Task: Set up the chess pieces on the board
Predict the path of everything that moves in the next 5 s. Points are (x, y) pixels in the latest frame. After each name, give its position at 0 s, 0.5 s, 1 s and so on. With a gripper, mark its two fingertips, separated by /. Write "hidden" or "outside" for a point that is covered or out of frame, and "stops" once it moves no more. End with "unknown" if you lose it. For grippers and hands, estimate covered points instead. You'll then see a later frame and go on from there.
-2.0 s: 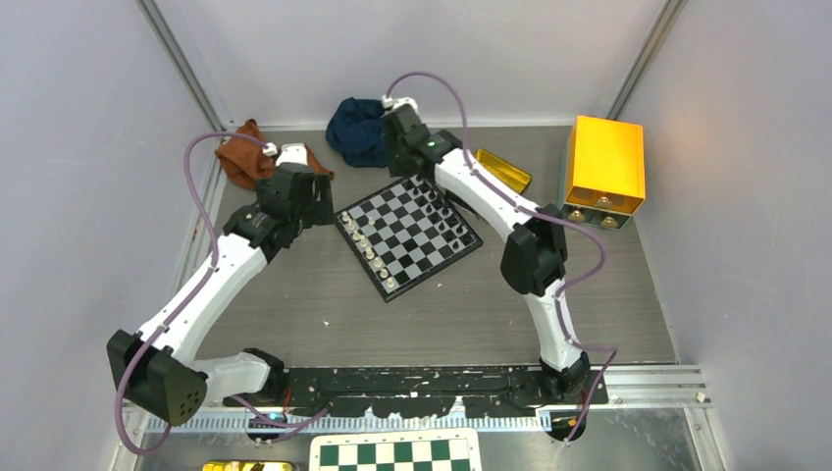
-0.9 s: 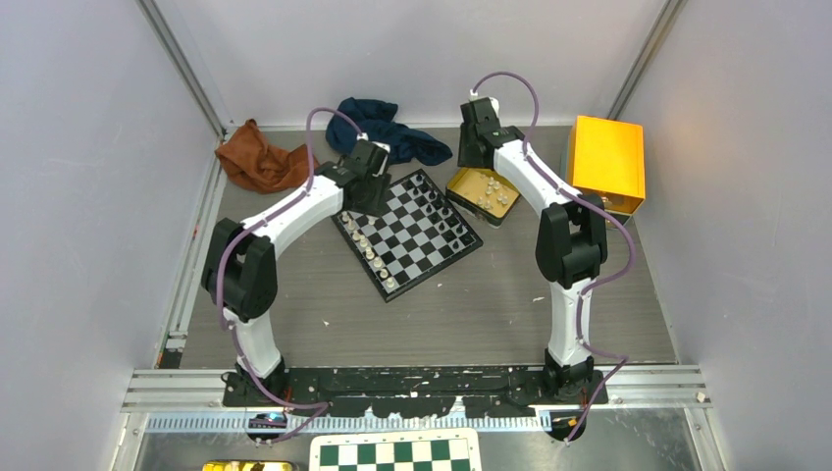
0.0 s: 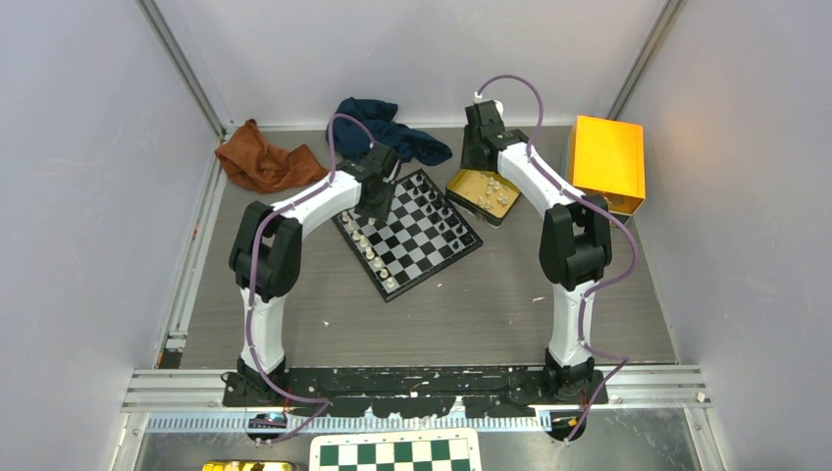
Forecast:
robot's left gripper: (370, 216)/(381, 219) (368, 216)/(378, 218) (371, 218)/(376, 219) (372, 218)/(374, 218) (359, 213)/(361, 213) (353, 204)/(356, 204) (355, 203)/(358, 203) (355, 204)/(358, 204) stops

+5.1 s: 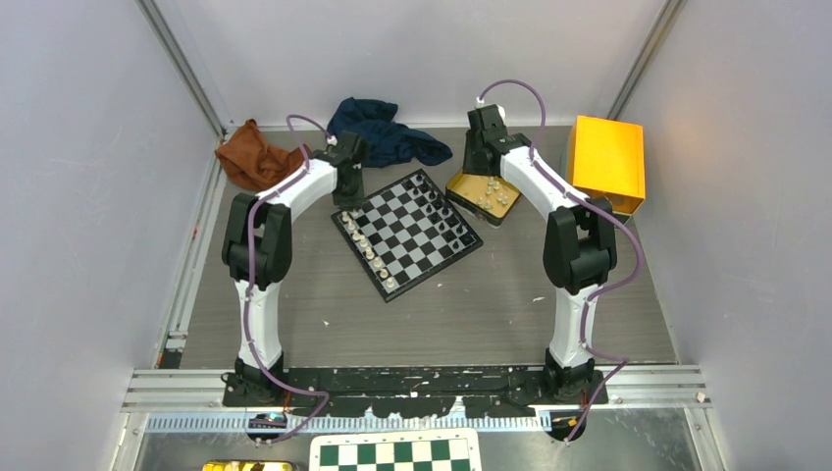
robot's left gripper: (354, 210)/(356, 209) (353, 210)/(357, 210) (350, 212)/(361, 210) (352, 195)/(363, 194) (348, 192)/(360, 191) (339, 183)/(364, 178) (337, 186)/(363, 181) (336, 186)/(362, 181) (335, 187)/(361, 183) (335, 188)/(361, 184) (326, 185)/(353, 180)
robot's right gripper: (470, 170)/(480, 171) (470, 170)/(480, 171) (470, 170)/(480, 171) (471, 170)/(482, 171) (476, 180)/(490, 181) (479, 184)/(494, 186) (482, 185)/(496, 187) (483, 189)/(495, 191) (488, 189)/(494, 190) (489, 188)/(492, 189) (489, 170)/(491, 170)

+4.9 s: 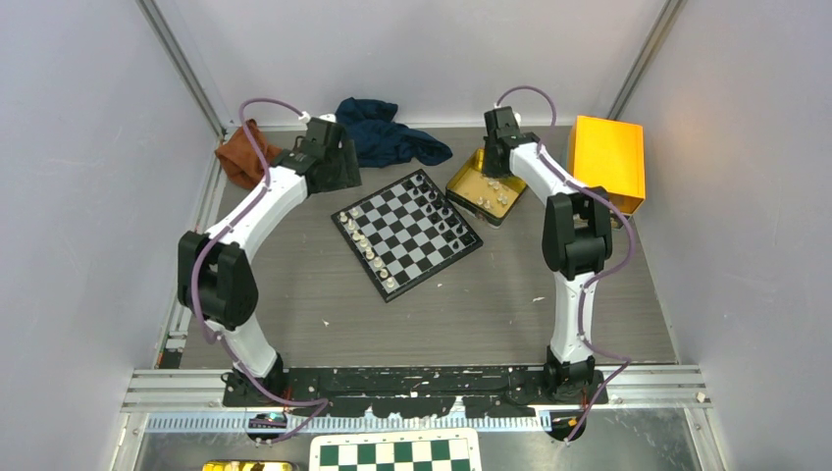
robot's left gripper: (329, 186)/(355, 181) (318, 189)/(345, 183) (310, 195)/(338, 188) (309, 201)/(337, 194) (309, 205)/(337, 197) (308, 204)/(337, 197) (318, 189)/(348, 182) (363, 194)/(384, 194) (374, 213)/(385, 214) (380, 219)/(391, 220) (381, 224)/(391, 225)
robot's right gripper: (490, 176)/(493, 176) (455, 170)/(458, 170) (395, 196)/(398, 195) (385, 220)/(388, 219) (384, 224)/(387, 223) (380, 225)/(390, 220) (397, 186)/(408, 182) (464, 155)/(475, 155) (473, 164)/(484, 165) (475, 167)/(486, 168) (478, 170)/(489, 171)

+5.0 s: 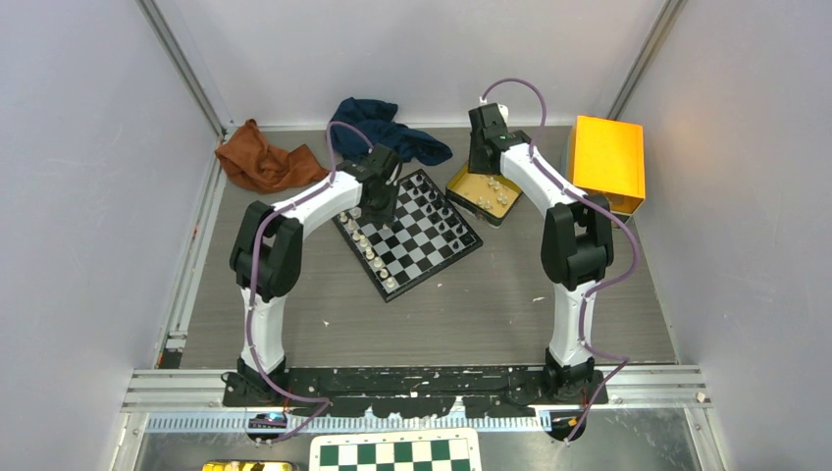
white pawn: (386, 225) (386, 225) (386, 225) (386, 225) hidden hidden hidden (361, 219) stops
robot's left gripper: (381, 224)/(391, 225) (383, 223)/(391, 225) (384, 225)/(389, 226) (385, 224)/(387, 225) (377, 222)/(379, 222) (365, 218)/(367, 218) (360, 217)/(362, 217) stops

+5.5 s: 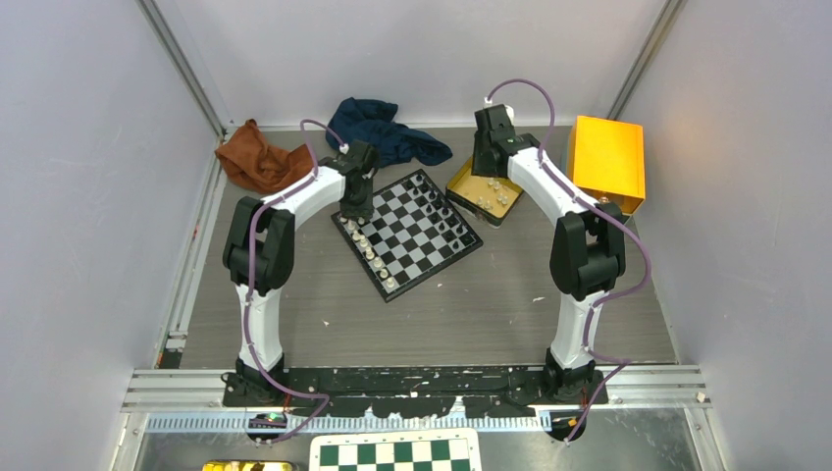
robot's left gripper: (357, 219)/(365, 219) (355, 211)/(367, 210) (352, 204)/(370, 203) (351, 194)/(370, 193) (351, 193)/(370, 192) (351, 192)/(370, 191) (343, 188)/(367, 186) (322, 192)/(348, 188) (301, 202)/(329, 196) stops
robot's right gripper: (480, 171)/(492, 172) (484, 174)/(500, 176) (485, 175)/(500, 176) (485, 176)/(497, 177) (490, 178)/(493, 179) (491, 178)/(493, 179) (485, 168)/(487, 168) (433, 181)/(435, 181) (383, 206)/(385, 205) (372, 218)/(373, 217) (367, 224)/(369, 223)

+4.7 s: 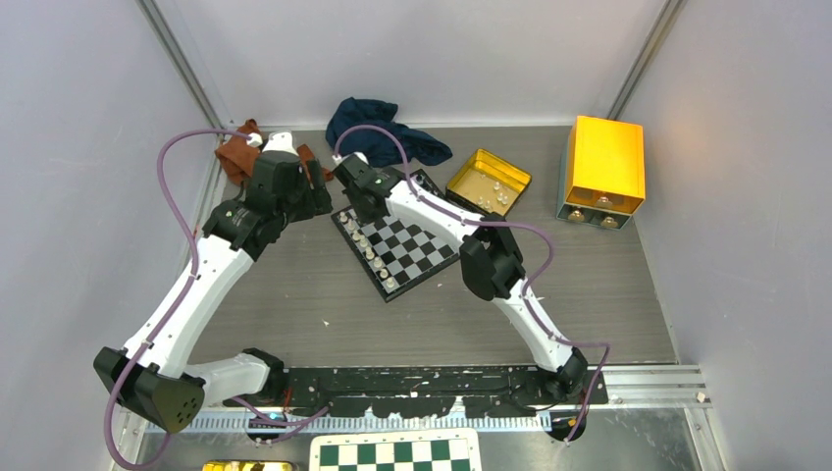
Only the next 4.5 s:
robot's left gripper: (299, 203)/(328, 196) (299, 203)/(328, 196) (299, 203)/(328, 196) (301, 204)/(330, 198) (303, 205)/(331, 199) (302, 205)/(332, 199) (299, 203)/(329, 197) (306, 194)/(339, 187) (314, 187)/(347, 181) (314, 185)/(347, 179)
robot's right gripper: (368, 219)/(370, 218) (366, 226)/(368, 225) (366, 228)/(368, 227) (365, 228)/(367, 227) (364, 228)/(368, 226) (363, 230)/(370, 226) (367, 206)/(376, 202) (437, 157)/(447, 156) (469, 168)/(479, 169) (474, 189)/(483, 190)

